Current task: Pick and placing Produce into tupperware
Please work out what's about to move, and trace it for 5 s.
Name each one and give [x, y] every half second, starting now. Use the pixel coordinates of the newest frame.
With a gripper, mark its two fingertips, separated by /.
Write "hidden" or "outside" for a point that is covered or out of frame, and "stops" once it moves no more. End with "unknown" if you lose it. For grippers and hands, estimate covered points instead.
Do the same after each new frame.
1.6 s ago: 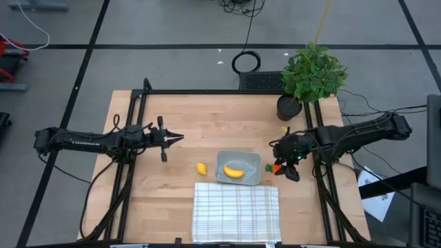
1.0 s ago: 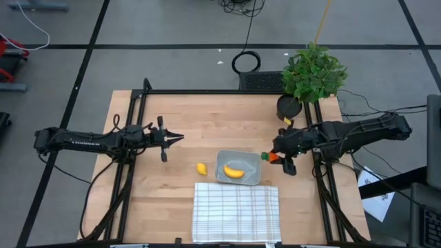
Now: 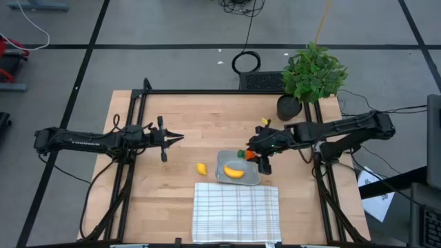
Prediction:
orange toy carrot: [249, 154] [244, 161] [241, 166] [241, 165] [243, 163] [243, 167] stops
robot's right gripper: [247, 160]/[247, 152] [244, 167]/[243, 159] [240, 170]/[239, 162] [240, 170]/[240, 162] [241, 168]/[241, 161] [243, 172]/[241, 164] [240, 172]/[238, 164] stops

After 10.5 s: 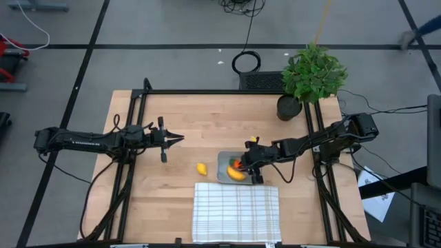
robot's right gripper: [239, 171]/[239, 165] [240, 168]/[240, 168] [244, 163]/[244, 163] [237, 151]/[237, 151] [239, 147]/[239, 147] [240, 157]/[240, 157] [239, 167]/[240, 163] [239, 171]/[242, 162] [239, 171]/[242, 163] [239, 169]/[242, 160] [241, 168]/[244, 160]

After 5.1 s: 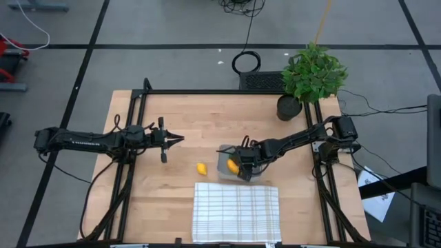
robot's right gripper: [241, 168]/[244, 160] [240, 168]/[241, 163] [237, 167]/[239, 163] [235, 168]/[236, 164] [237, 162]/[238, 158] [242, 158]/[242, 153] [242, 168]/[241, 163] [246, 171]/[246, 166] [244, 170]/[244, 165] stops

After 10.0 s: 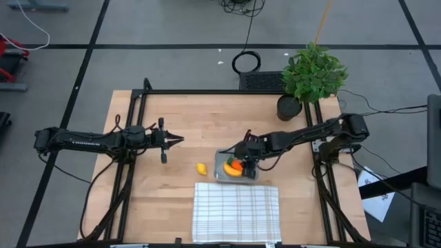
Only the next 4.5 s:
robot's left gripper: [184, 138]/[184, 140] [184, 138]/[184, 140] [184, 137]/[184, 139] [184, 137]/[184, 139] [184, 137]/[184, 139] [184, 137]/[184, 139] [184, 137]/[184, 139] [184, 141]/[184, 143] [187, 145]/[187, 147] [200, 154]/[199, 155]
robot's right gripper: [240, 164]/[241, 157] [239, 156]/[239, 156] [239, 150]/[239, 150] [257, 129]/[257, 129] [277, 135]/[277, 135] [276, 139]/[276, 139] [274, 141]/[274, 141] stops

